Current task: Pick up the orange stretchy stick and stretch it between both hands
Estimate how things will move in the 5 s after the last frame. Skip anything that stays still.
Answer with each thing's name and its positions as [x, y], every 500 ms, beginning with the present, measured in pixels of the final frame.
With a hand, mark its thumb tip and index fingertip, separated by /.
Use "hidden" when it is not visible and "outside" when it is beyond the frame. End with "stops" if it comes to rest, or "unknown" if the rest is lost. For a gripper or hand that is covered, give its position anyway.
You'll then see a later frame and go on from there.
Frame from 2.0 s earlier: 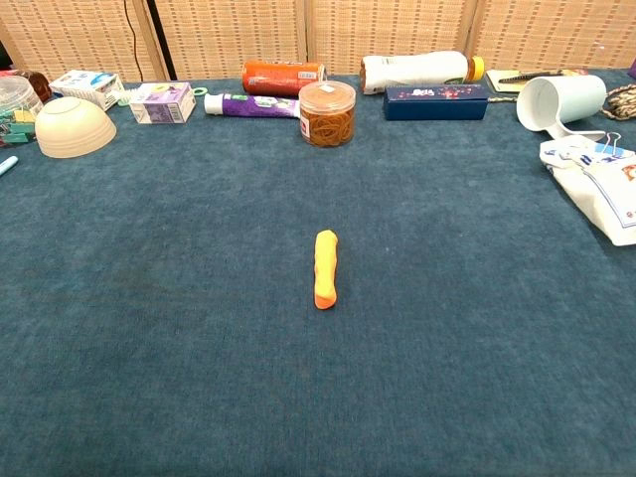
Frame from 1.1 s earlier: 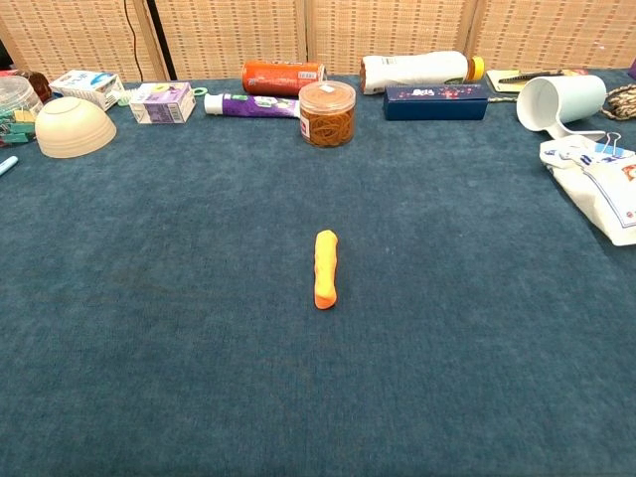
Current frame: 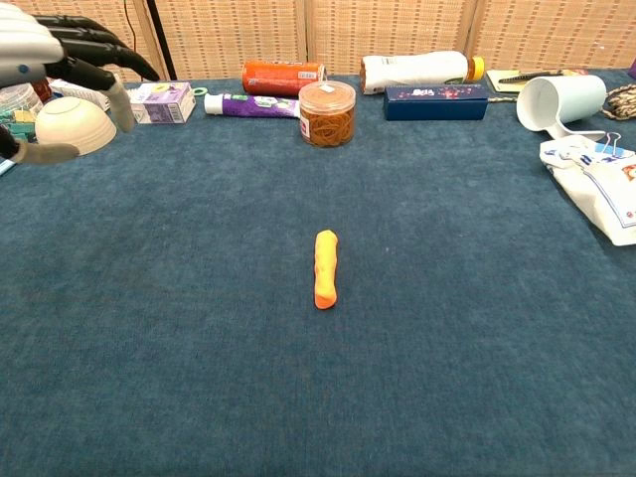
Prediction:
orange stretchy stick: [326, 269] [326, 269] [326, 269] [326, 269] [326, 269] [326, 269] [323, 268] [321, 264] [325, 244] [307, 171] [252, 71]
left robot hand: [75, 151]/[127, 128] [179, 179]/[226, 161] [251, 209]/[293, 196] [292, 235]/[331, 225] [315, 240]/[351, 231] [315, 242]/[348, 236] [315, 245]/[340, 241] [315, 244]/[335, 241] [318, 225]/[337, 222] [298, 151]/[318, 146] [243, 50]/[263, 46]

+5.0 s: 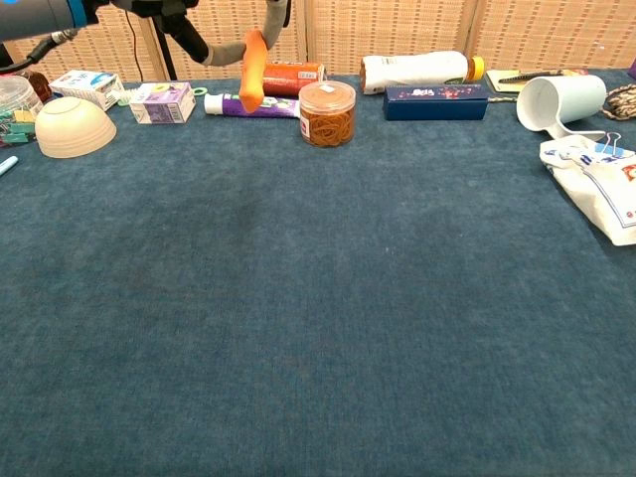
orange stretchy stick: [252, 71] [251, 41] [274, 29] [299, 30] [317, 40] [327, 42] [339, 52] [345, 57] [344, 62] [344, 66] [346, 68]
left robot hand: [243, 50]/[263, 46] [244, 16]/[265, 14] [267, 1]/[289, 0] [292, 0]/[314, 0] [313, 4]/[335, 0] [324, 4]/[346, 0] [337, 14]/[359, 13] [342, 19]/[364, 19] [338, 23]/[360, 24] [336, 26]/[358, 28] [335, 28]/[356, 29]
right robot hand: outside [624, 67]/[610, 50] [561, 85]/[525, 69] [472, 68]/[435, 84] [411, 64]/[383, 92] [382, 63]/[361, 90] [350, 69]/[341, 94] [335, 82]/[346, 102] [334, 87]/[347, 106] [338, 91]/[349, 108] [343, 92]/[351, 110]

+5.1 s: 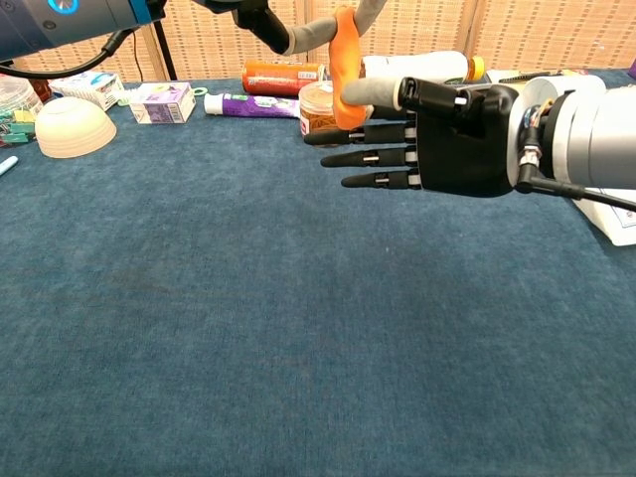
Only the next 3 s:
orange stretchy stick: [346, 69] [346, 68] [347, 63] [347, 62] [346, 60] [345, 55] [335, 47]
left robot hand: [335, 28]/[356, 30] [333, 25]/[353, 27] [331, 17]/[350, 17] [324, 10]/[342, 10] [311, 4]/[329, 4] [295, 1]/[313, 1] [267, 0]/[285, 0]
right robot hand: [344, 92]/[352, 110] [347, 94]/[354, 111] [356, 99]/[361, 114] [366, 106]/[367, 119] [379, 114]/[374, 125] [398, 121]/[384, 131] [427, 133]/[406, 139]

